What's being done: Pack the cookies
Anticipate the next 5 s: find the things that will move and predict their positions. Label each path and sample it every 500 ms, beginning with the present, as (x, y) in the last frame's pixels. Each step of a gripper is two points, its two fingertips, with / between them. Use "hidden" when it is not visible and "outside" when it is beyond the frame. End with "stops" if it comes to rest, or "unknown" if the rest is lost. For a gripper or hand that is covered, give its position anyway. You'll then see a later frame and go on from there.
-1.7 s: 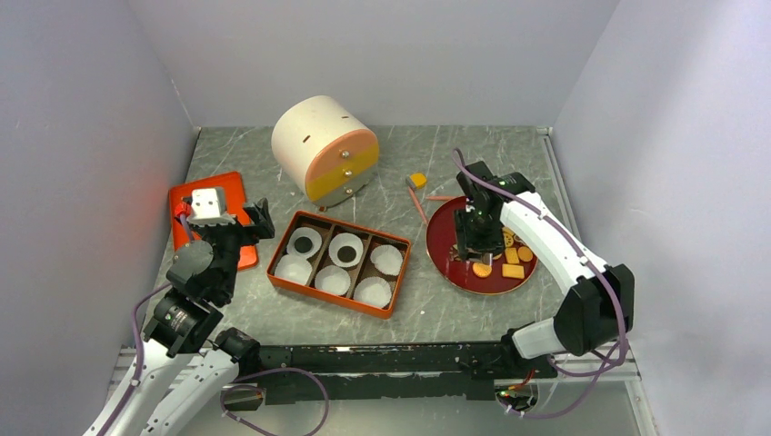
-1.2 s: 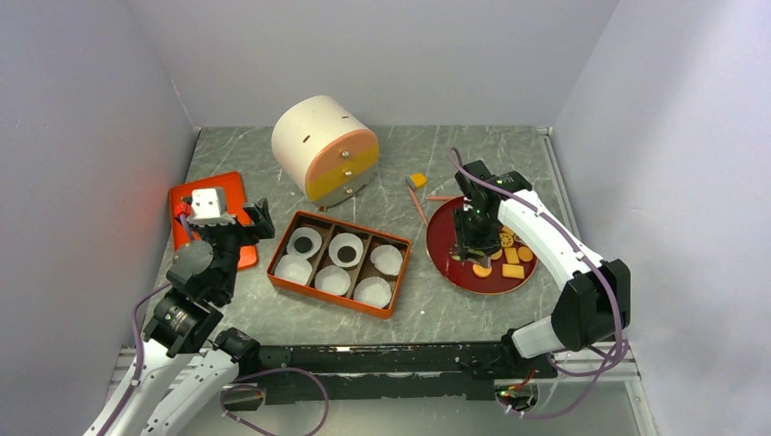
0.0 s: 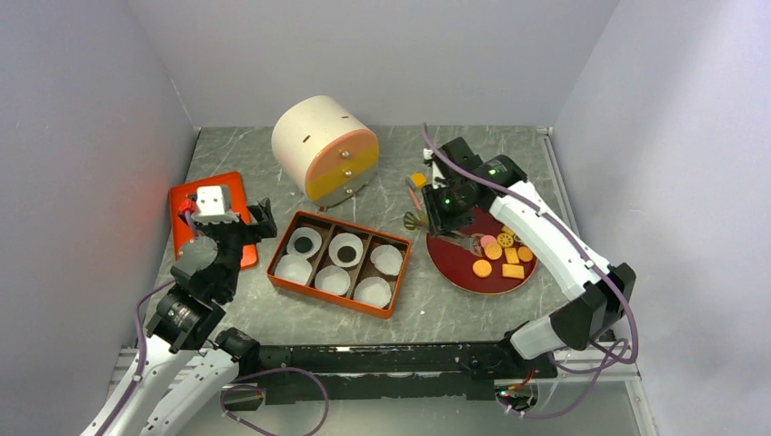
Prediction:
metal tongs: (443, 234) (415, 247) (410, 255) (409, 257) (407, 256) (413, 244) (445, 231) (485, 234) (503, 245) (506, 254) (506, 255)
green round cookie: (413, 222) (389, 243) (385, 253) (387, 259) (388, 266) stops
robot's right gripper: (432, 235)/(444, 232) (409, 252)/(419, 247) (405, 261)/(416, 255) (405, 265)/(417, 258) (404, 266)/(419, 256) (404, 252)/(418, 244) (444, 221)/(457, 218) (484, 234)/(497, 235) (494, 246)/(510, 250) (498, 254)/(517, 259) (494, 258)/(512, 262)

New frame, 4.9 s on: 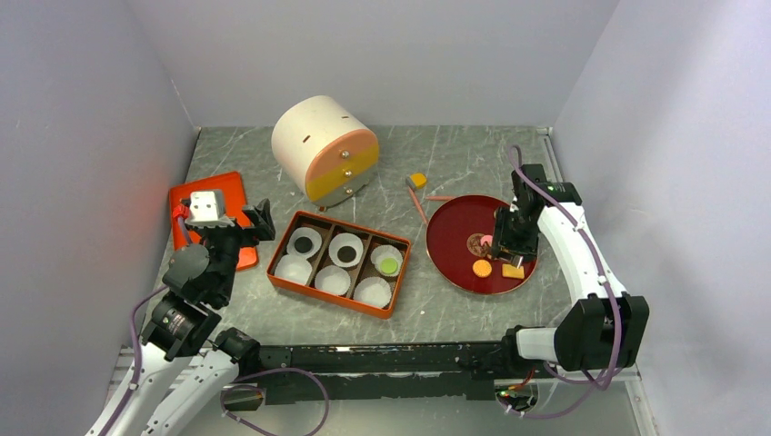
metal tongs: (506, 255) (505, 255) (502, 246) (499, 236) (485, 225) (420, 225) (360, 238) (332, 254) (322, 262) stops
orange round cookie: (493, 251) (493, 251) (488, 239) (483, 226) (466, 209) (395, 213) (328, 232) (299, 255) (291, 265) stops
robot's right gripper: (494, 258)/(513, 262) (494, 258)/(511, 262) (492, 256)/(511, 260) (494, 253)/(508, 256) (475, 225)/(488, 226) (414, 229)/(426, 226) (353, 245)/(363, 237) (327, 263)/(335, 254) (320, 273)/(327, 263) stops

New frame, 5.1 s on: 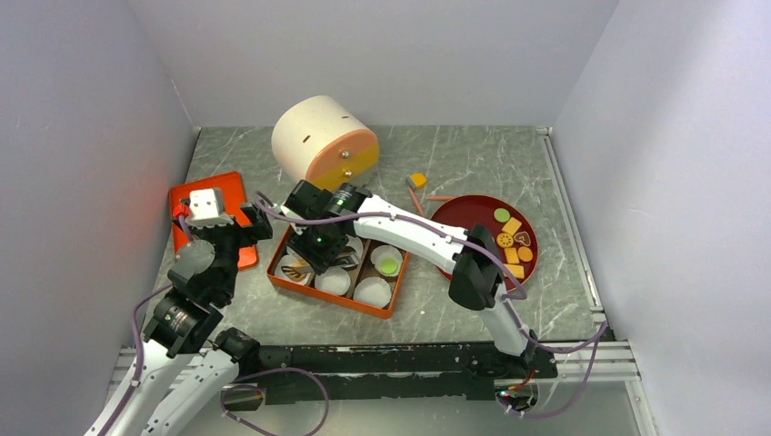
metal tongs: (319, 265) (336, 252) (380, 225) (445, 228) (482, 242) (495, 248) (496, 249) (497, 246) (498, 246) (495, 244) (491, 242)
robot's right gripper: (319, 273)/(329, 260) (325, 259)/(334, 248) (376, 229)/(389, 222) (444, 229)/(459, 228) (481, 246)/(498, 248) (486, 247)/(503, 251) (488, 247)/(506, 250) (489, 243)/(508, 247) (489, 244)/(508, 248) (484, 246)/(501, 249) (481, 244)/(498, 247)

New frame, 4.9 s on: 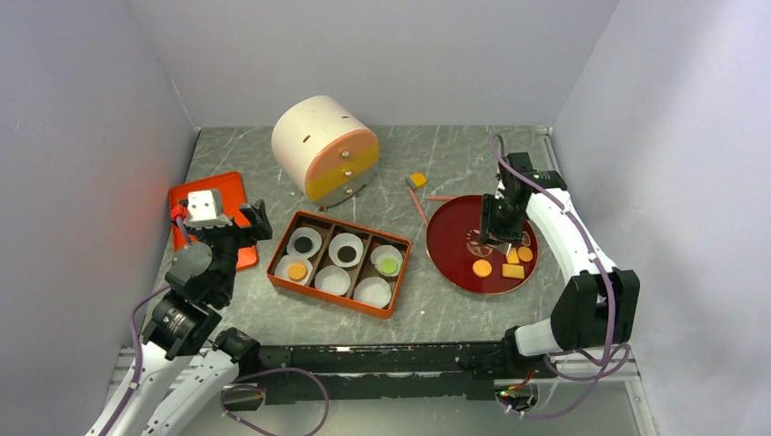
metal tongs: (492, 242) (490, 241) (488, 240) (484, 240) (483, 241) (476, 231) (450, 221) (414, 227) (377, 237) (373, 249) (370, 264)
pink round cookie: (479, 238) (477, 237) (475, 237) (473, 239) (473, 239) (465, 228) (433, 209) (392, 213) (344, 229) (336, 248) (333, 266)
robot's left gripper: (220, 204)/(261, 199) (220, 204)/(261, 199) (219, 204)/(260, 199) (218, 205)/(260, 199) (218, 205)/(260, 199) (218, 205)/(260, 199) (219, 204)/(261, 199) (215, 206)/(257, 199) (207, 214)/(248, 205) (194, 214)/(235, 202) (193, 216)/(234, 204)
robot's right gripper: (481, 244)/(498, 247) (480, 243)/(498, 246) (480, 243)/(498, 244) (475, 241)/(494, 241) (476, 242)/(493, 242) (475, 231)/(488, 230) (447, 223)/(459, 220) (406, 230)/(417, 224) (375, 242)/(384, 234) (370, 256)/(378, 247) (368, 271)/(374, 262)

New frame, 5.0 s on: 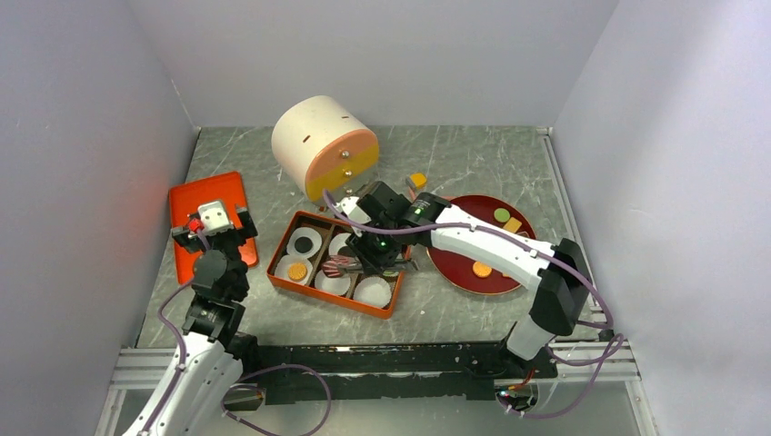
metal tongs: (370, 265) (367, 276) (366, 278) (366, 278) (385, 248) (436, 237) (472, 246) (487, 258) (490, 266) (490, 268) (484, 258)
orange round cookie: (482, 269) (482, 269) (482, 269) (482, 269) (482, 269) (482, 269) (482, 269) (482, 269) (482, 269) (480, 266) (470, 253)
robot's left gripper: (194, 216)/(234, 204) (193, 216)/(234, 204) (192, 216)/(232, 204) (190, 216)/(231, 203) (193, 211)/(235, 200) (200, 204)/(243, 198) stops
robot's right gripper: (367, 273)/(374, 264) (365, 284)/(372, 273) (365, 285)/(374, 271) (363, 285)/(373, 269) (377, 253)/(390, 241) (430, 237)/(447, 232) (464, 248)/(484, 248) (480, 262)/(501, 264) (482, 270)/(503, 274) (483, 272)/(501, 275) (479, 265)/(493, 267)

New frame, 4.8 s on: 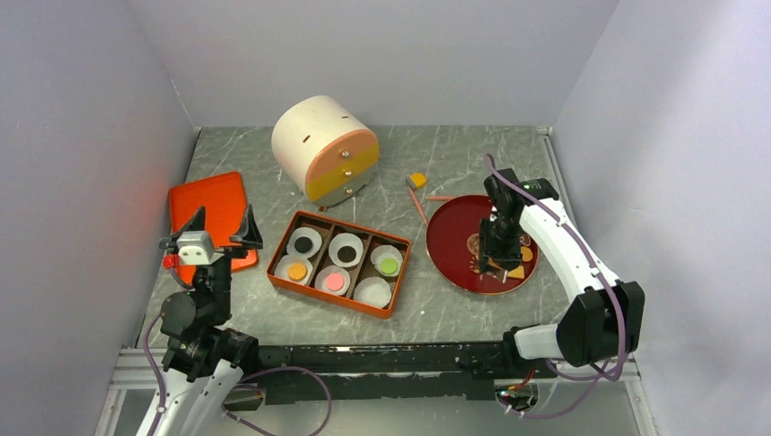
metal tongs: (490, 270) (471, 245) (436, 257) (408, 271) (401, 284) (398, 286) (397, 283) (411, 263) (446, 269) (445, 283) (435, 288)
orange round cookie: (479, 265) (452, 239) (410, 254) (379, 272) (375, 287) (373, 290) stops
robot's right gripper: (483, 272)/(498, 274) (463, 246)/(476, 246) (422, 254)/(435, 250) (401, 281)/(412, 274) (400, 292)/(410, 284) (397, 293)/(408, 284) (395, 294)/(410, 282) (399, 262)/(415, 254) (437, 259)/(455, 259) (440, 269)/(456, 274) (425, 273)/(448, 280)

